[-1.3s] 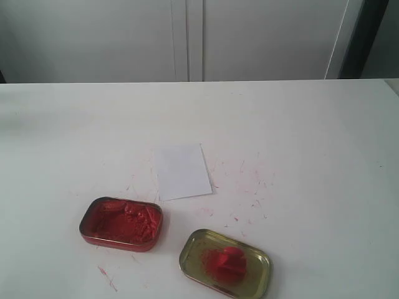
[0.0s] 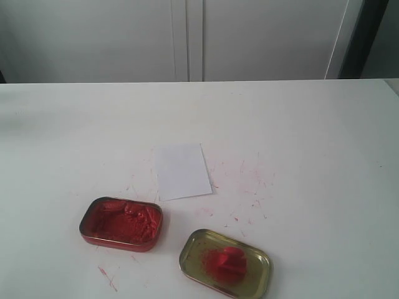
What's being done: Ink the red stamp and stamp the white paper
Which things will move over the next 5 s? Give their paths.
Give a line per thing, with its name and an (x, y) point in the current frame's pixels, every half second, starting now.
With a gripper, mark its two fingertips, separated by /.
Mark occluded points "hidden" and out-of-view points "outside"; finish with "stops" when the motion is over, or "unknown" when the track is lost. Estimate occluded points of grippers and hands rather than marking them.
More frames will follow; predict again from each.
robot's right gripper: outside outside outside outside outside outside (353, 175)/(353, 175) (293, 188)/(293, 188) (247, 219)/(247, 218) (232, 247)/(234, 238) (229, 257)/(231, 228)

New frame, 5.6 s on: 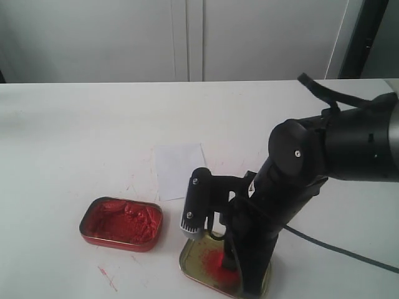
red stamp: (231, 264) (231, 264) (230, 264) (227, 259) (224, 254) (202, 217) (156, 194) (130, 203) (114, 211) stops
robot's right gripper: (226, 270)/(229, 244) (226, 276)/(228, 250) (227, 268)/(228, 259) (224, 262)/(226, 252) (221, 251)/(224, 242) (197, 209)/(201, 202) (137, 185)/(142, 179) (107, 194)/(112, 187) (117, 208)/(121, 201) (113, 217)/(117, 209) (108, 213)/(114, 206)

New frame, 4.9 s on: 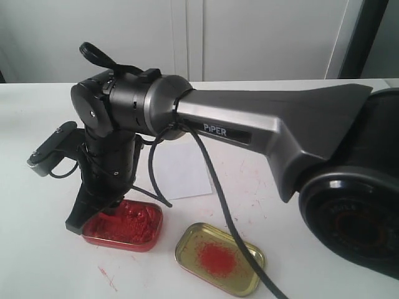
red stamp: (112, 212) (112, 213) (111, 215) (113, 222) (114, 222) (116, 221) (117, 219) (115, 221) (113, 222) (115, 199) (137, 169)
robot's right gripper: (107, 211)/(113, 204) (110, 218)/(115, 211) (106, 215)/(112, 208) (112, 226)/(117, 220) (110, 223)/(115, 216) (102, 209)/(107, 203) (109, 217)/(115, 212) (105, 217)/(111, 213) (107, 220)/(113, 216) (102, 198)/(109, 194) (140, 165)/(145, 162)

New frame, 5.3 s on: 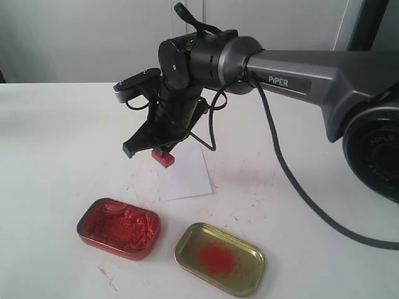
red stamp: (163, 156) (176, 154) (178, 166) (179, 169) (179, 169) (179, 167) (180, 168) (181, 170) (181, 171) (180, 165) (180, 155)
robot's right gripper: (160, 153)/(165, 150) (172, 153)/(178, 151) (177, 175)/(182, 172) (178, 178)/(183, 175) (176, 170)/(181, 167) (172, 158)/(178, 156) (177, 163)/(182, 162) (177, 167)/(182, 167) (177, 168)/(183, 168) (177, 162)/(182, 162) (176, 149)/(182, 149)

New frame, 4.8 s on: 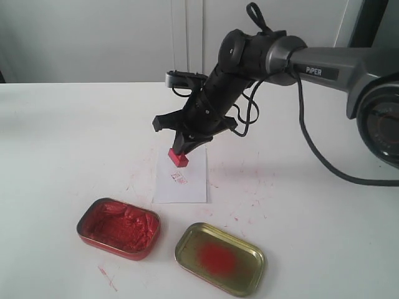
red stamp: (179, 155) (183, 155) (202, 163) (222, 171) (237, 178) (237, 186) (237, 193) (240, 194) stops
robot's right gripper: (175, 151)/(180, 151) (180, 154)/(185, 154) (209, 162)/(215, 162) (244, 169)/(249, 171) (228, 175)/(232, 178) (226, 185)/(230, 188) (224, 181)/(235, 191) (234, 176)/(247, 189) (250, 171)/(262, 183) (255, 166)/(257, 168) (276, 173)/(277, 173)

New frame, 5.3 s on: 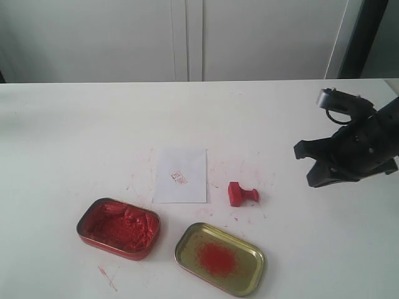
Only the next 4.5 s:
robot's right gripper: (311, 183)/(311, 183) (347, 179)/(347, 179) (361, 194)/(361, 194) (382, 202)/(382, 202) outside outside outside outside outside outside

